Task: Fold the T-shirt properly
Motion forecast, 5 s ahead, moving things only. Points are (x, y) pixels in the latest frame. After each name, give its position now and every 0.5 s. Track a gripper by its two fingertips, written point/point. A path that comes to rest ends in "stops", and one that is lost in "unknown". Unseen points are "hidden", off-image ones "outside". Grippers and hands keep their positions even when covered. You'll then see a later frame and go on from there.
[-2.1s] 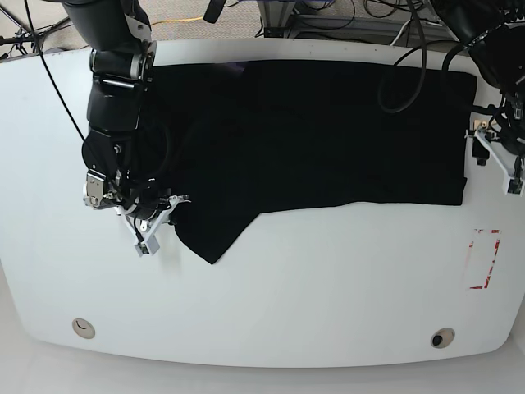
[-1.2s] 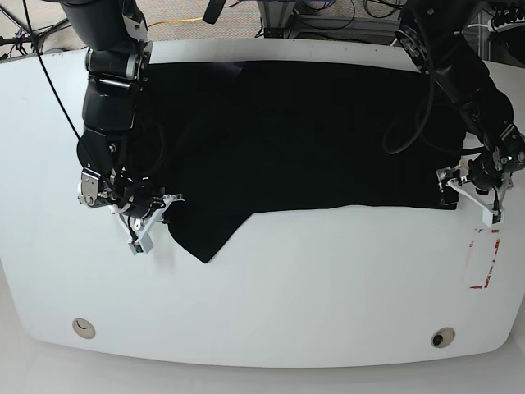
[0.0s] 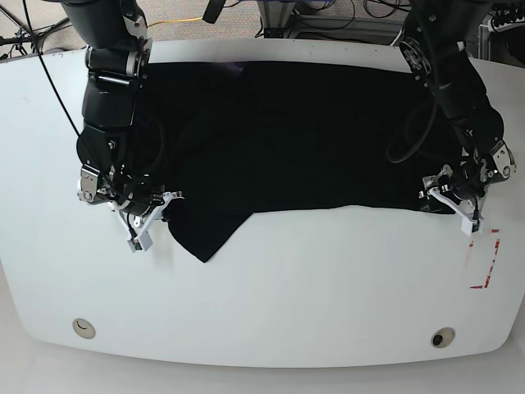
black T-shirt with sun print: (284, 141) (284, 142) (280, 145) (282, 134) (289, 118) (291, 101) (287, 86) (286, 86) (285, 86) (279, 97) (273, 110)
robot's left gripper: (450, 206)/(426, 211) (445, 209)/(444, 209) (445, 199)/(444, 199) (452, 194)/(451, 193) (465, 178)/(464, 178) (469, 143)/(468, 143) (471, 130)/(469, 129) (482, 116)/(460, 107) (478, 143)/(455, 137) (468, 110)/(452, 105) (448, 147)/(432, 143)
robot's right gripper: (175, 218)/(174, 218) (174, 218)/(173, 218) (161, 227)/(159, 227) (138, 211)/(136, 211) (142, 166)/(141, 166) (149, 120)/(148, 121) (140, 108)/(136, 109) (123, 100)/(92, 105) (155, 112)/(134, 119) (159, 92)/(156, 93) (142, 129)/(140, 130)

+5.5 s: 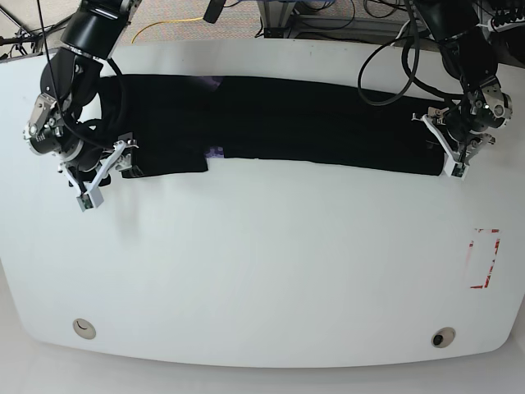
robot's left gripper: (441, 149)/(425, 145) (441, 146)/(425, 141) (441, 146)/(425, 141) (441, 146)/(424, 141) (440, 146)/(424, 141) (441, 146)/(425, 141) (440, 146)/(424, 141) (443, 156)/(416, 148) (454, 161)/(428, 157) (444, 153)/(421, 151) (418, 145)/(414, 145)
robot's right gripper: (139, 175)/(111, 182) (137, 178)/(110, 180) (141, 176)/(139, 176) (108, 167)/(107, 168) (114, 127)/(113, 127) (115, 127)/(84, 133) (145, 125)/(137, 127) (159, 120)/(153, 121) (158, 122)/(152, 123) stops

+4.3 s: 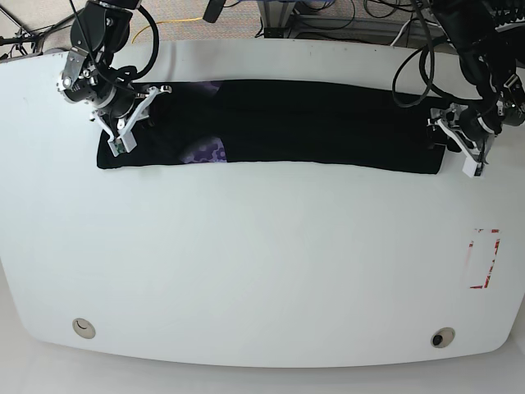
black T-shirt with sun print: (267, 125) (266, 125) (263, 122) (244, 126) (228, 130) (224, 130) stops
robot's left gripper: (448, 152)/(424, 149) (417, 151)/(413, 150) (431, 145)/(428, 144) (351, 156)/(348, 153) (297, 165)/(294, 162) (281, 172)/(269, 158) (274, 181)/(257, 163) (350, 162)/(336, 148) (428, 165)/(412, 156) (447, 160)/(431, 151) (446, 154)/(430, 146)
robot's right gripper: (158, 122)/(152, 123) (158, 123)/(152, 125) (157, 125)/(152, 127) (157, 125)/(152, 127) (157, 126)/(152, 127) (158, 126)/(152, 127) (158, 126)/(152, 128) (153, 133)/(142, 137) (219, 129)/(188, 147) (272, 132)/(251, 151) (272, 130)/(252, 148)

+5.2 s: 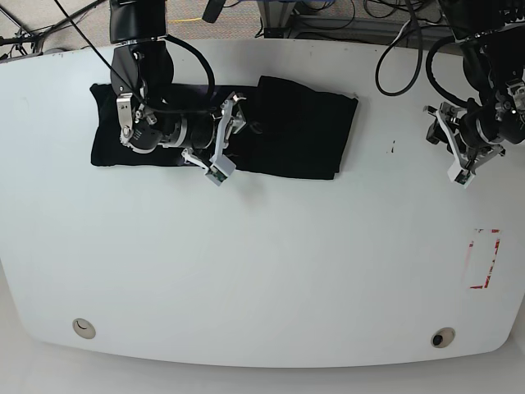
robot's left gripper: (446, 154)/(429, 146) (445, 155)/(429, 146) (445, 154)/(429, 146) (445, 154)/(429, 145) (445, 151)/(428, 142) (437, 152)/(421, 143) (363, 178)/(347, 167) (312, 153)/(310, 150) (307, 145)/(304, 142) (314, 146)/(311, 143) (315, 146)/(312, 143)
robot's right gripper: (267, 131)/(248, 149) (265, 130)/(248, 145) (262, 132)/(257, 136) (267, 135)/(266, 136) (265, 155)/(264, 156) (234, 153)/(220, 166) (201, 157)/(172, 176) (134, 165)/(112, 170) (95, 149)/(69, 142) (103, 137)/(80, 127) (134, 132)/(123, 129)

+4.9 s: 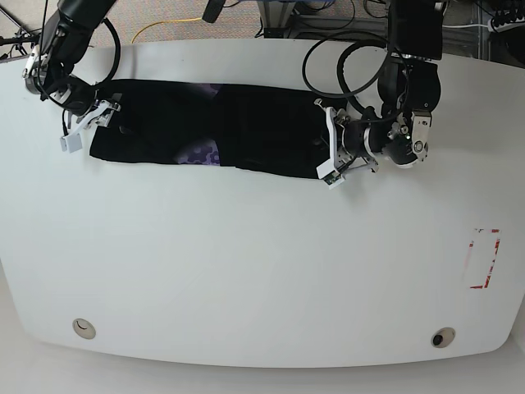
black T-shirt with sun print: (218, 127) (204, 145) (190, 163) (202, 166) (213, 170) (225, 174) stops
robot's left gripper: (315, 147)/(312, 144) (314, 155)/(312, 152) (269, 175)/(266, 173) (244, 174)/(241, 173) (243, 174)/(240, 173) (254, 189)/(238, 182) (316, 216)/(303, 206) (421, 197)/(407, 193) (430, 172)/(416, 167) (429, 171)/(414, 165) (427, 167)/(412, 161)
robot's right gripper: (136, 137)/(116, 133) (119, 137)/(118, 137) (126, 169)/(123, 169) (183, 179)/(181, 180) (212, 172)/(186, 185) (206, 171)/(170, 188) (212, 166)/(177, 186) (267, 178)/(237, 206) (307, 179)/(283, 210) (295, 184)/(280, 205) (270, 204)/(269, 205)

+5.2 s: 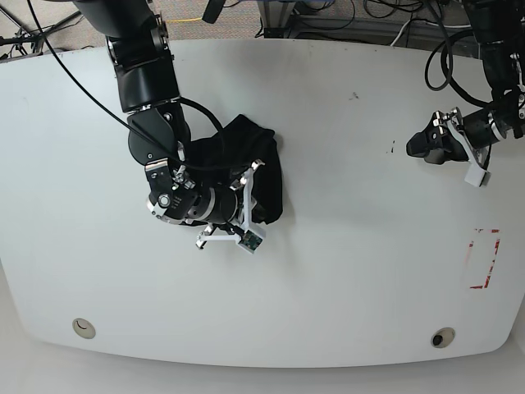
black T-shirt with sun print: (226, 178) (228, 183) (235, 185) (235, 185) (235, 185) (237, 186) (243, 186) (266, 181) (279, 179) (273, 184) (274, 185)
robot's left gripper: (427, 167)/(412, 161) (427, 167)/(412, 161) (398, 169)/(383, 159) (332, 192)/(318, 174) (239, 178)/(230, 160) (252, 166)/(244, 149) (283, 190)/(274, 175) (309, 212)/(299, 197) (303, 234)/(293, 218) (294, 218)/(265, 195) (271, 191)/(242, 171)
robot's right gripper: (268, 214)/(267, 215) (258, 228)/(257, 230) (283, 225)/(264, 245) (204, 236)/(175, 251) (176, 228)/(172, 230) (186, 222)/(182, 224) (190, 187)/(186, 189) (229, 148)/(224, 151) (250, 138)/(246, 142) (205, 157)/(200, 160) (187, 165)/(182, 167)

